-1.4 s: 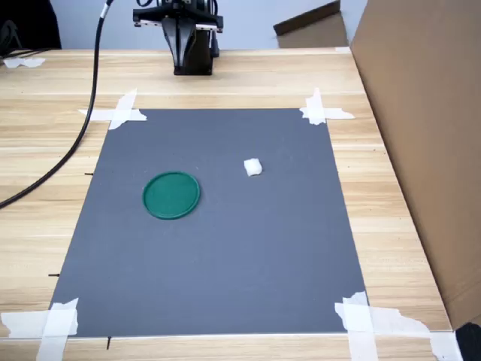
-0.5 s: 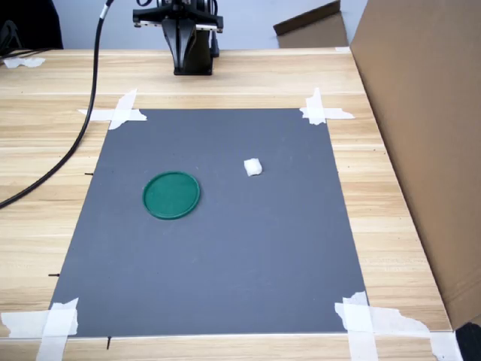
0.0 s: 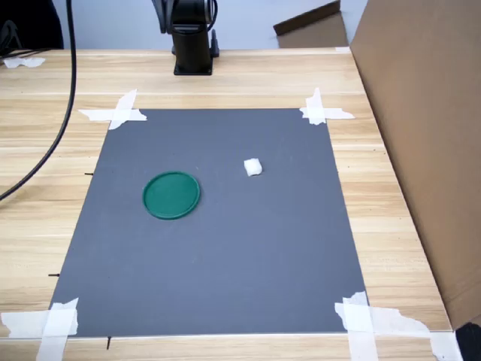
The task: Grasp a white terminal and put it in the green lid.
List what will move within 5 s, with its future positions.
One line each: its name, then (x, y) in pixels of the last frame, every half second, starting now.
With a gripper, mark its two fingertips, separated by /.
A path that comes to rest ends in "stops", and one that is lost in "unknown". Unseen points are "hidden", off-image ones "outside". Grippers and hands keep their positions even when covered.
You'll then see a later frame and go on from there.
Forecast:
gripper: (166, 33)/(166, 33) (178, 40)/(178, 40) (201, 86)/(175, 96) (253, 52)/(228, 71) (252, 85)/(235, 104) (248, 99)/(234, 119) (252, 128)/(241, 148) (254, 145)/(246, 167) (254, 156)/(246, 178) (256, 146)/(247, 168) (259, 141)/(250, 162)

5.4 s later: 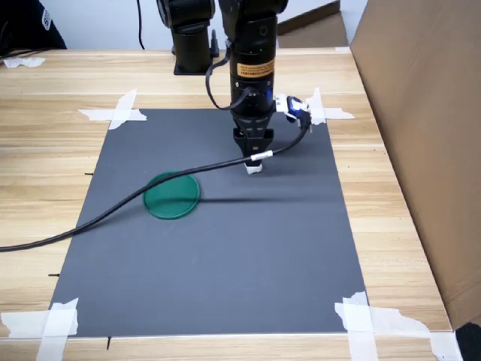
white terminal: (253, 165) hidden hidden hidden hidden hidden hidden hidden hidden (181, 175) (173, 184)
gripper: (251, 143)/(254, 165) (247, 153)/(252, 174) (245, 156)/(252, 177) (251, 161)/(260, 182) (255, 160)/(257, 181) (255, 163)/(254, 182) (256, 167)/(255, 186) (256, 168)/(253, 183) (243, 162)/(233, 176) (175, 166)/(156, 179) (177, 175)/(161, 189)

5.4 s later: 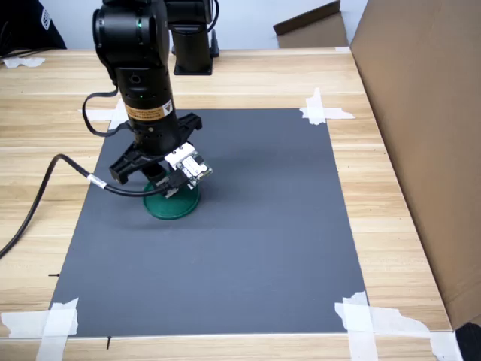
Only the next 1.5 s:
gripper: (178, 177)/(160, 191) (184, 163)/(154, 179) (148, 36)/(147, 36) (166, 34)/(166, 34)

